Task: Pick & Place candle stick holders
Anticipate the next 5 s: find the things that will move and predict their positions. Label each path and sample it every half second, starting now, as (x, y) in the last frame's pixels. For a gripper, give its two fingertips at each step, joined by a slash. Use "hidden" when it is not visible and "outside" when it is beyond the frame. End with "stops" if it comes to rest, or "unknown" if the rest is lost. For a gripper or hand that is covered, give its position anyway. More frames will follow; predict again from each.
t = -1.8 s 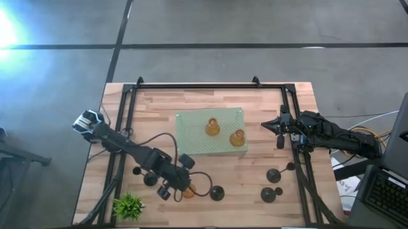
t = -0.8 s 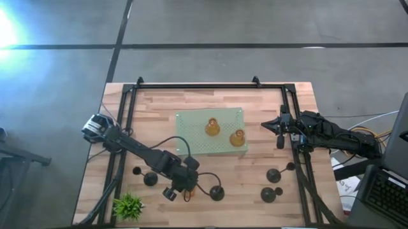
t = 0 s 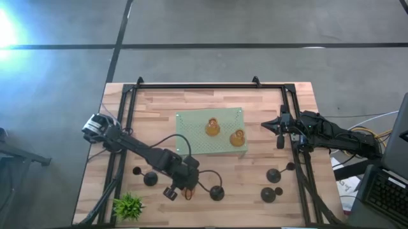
amber glass candle holder: (188, 191) (187, 190) (186, 189) (186, 185) (186, 167) (186, 140) (187, 114) stops
robot's left gripper: (190, 185)/(189, 186) (190, 183)/(188, 185) (187, 184)/(186, 185) (187, 180)/(186, 181) (187, 155)/(187, 156) (183, 112)/(183, 113) (184, 107)/(184, 108) (183, 106)/(183, 107) (184, 108)/(184, 109) stops

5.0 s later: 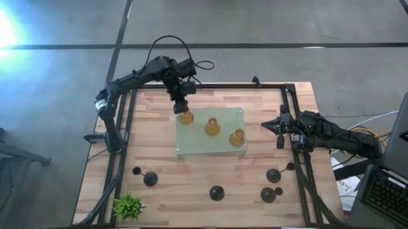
robot's left gripper: (183, 107)/(184, 111) (181, 104)/(182, 109) (178, 95)/(178, 101) (164, 102)/(164, 109) (164, 136)/(164, 144) (188, 160)/(187, 168) (197, 174)/(195, 181) (205, 184)/(202, 190) (214, 185)/(210, 192) (220, 189)/(216, 195) (223, 190)/(219, 195)

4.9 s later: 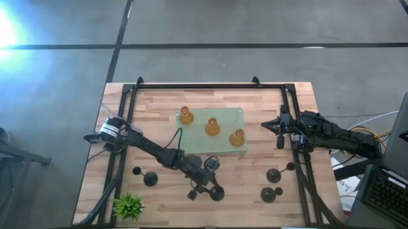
black candlestick holder: (217, 193) (216, 194) (216, 196) (206, 160) (199, 134) (198, 125) (197, 121) stops
robot's left gripper: (223, 190)/(218, 196) (224, 192)/(220, 197) (223, 194)/(222, 195) (211, 160)/(211, 161) (200, 126)/(201, 127) (201, 117)/(201, 118) (200, 114)/(200, 115) (201, 115)/(201, 115) (201, 113)/(201, 114) stops

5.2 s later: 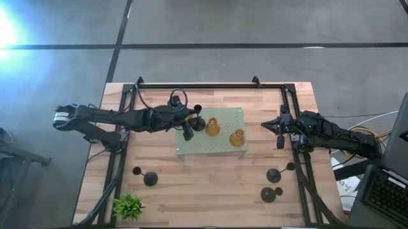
robot's left gripper: (199, 110)/(201, 116) (192, 115)/(194, 121) (184, 132)/(184, 140) (175, 146)/(176, 154) (171, 145)/(172, 152) (164, 140)/(165, 147) (164, 142)/(164, 149) (165, 150)/(164, 158) (166, 150)/(164, 158) (164, 146)/(164, 154) (164, 145)/(164, 153)
robot's right gripper: (261, 124)/(261, 124) (261, 124)/(261, 124) (261, 124)/(261, 124) (261, 124)/(261, 124) (279, 102)/(279, 102) (272, 116)/(272, 116) (258, 131)/(258, 131) (274, 170)/(274, 170) (288, 190)/(288, 190) (290, 203)/(290, 203) (287, 207)/(287, 207)

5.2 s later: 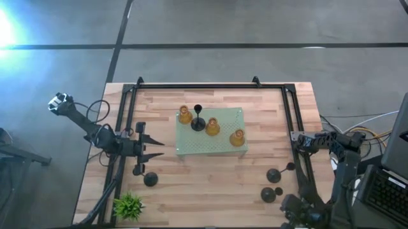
black candlestick holder: (271, 194) (271, 194) (271, 194) (271, 194) (271, 194) (271, 193) (270, 193) (271, 193) (270, 179) (268, 145) (265, 110)
robot's right gripper: (282, 210)/(282, 209) (276, 214)/(276, 214) (272, 212)/(272, 212) (270, 208)/(273, 205) (268, 202)/(273, 198) (267, 197)/(271, 194) (271, 195)/(275, 192) (267, 191)/(271, 188) (266, 197)/(266, 197) (261, 173)/(261, 173) (270, 105)/(270, 105)

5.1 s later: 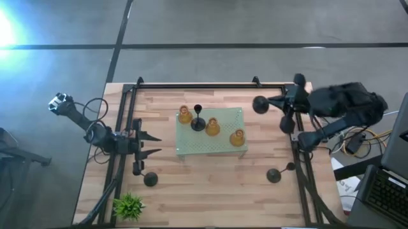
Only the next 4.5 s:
black candlestick holder: (265, 103) (246, 105) (233, 109) (231, 112) (231, 117) (229, 121) (229, 123) (229, 126) stops
robot's right gripper: (267, 101)/(267, 101) (244, 98)/(244, 98) (233, 106)/(233, 106) (231, 111)/(231, 111) (229, 115)/(229, 115) (227, 118)/(227, 118) (227, 122)/(227, 122) (227, 124)/(227, 124) stops

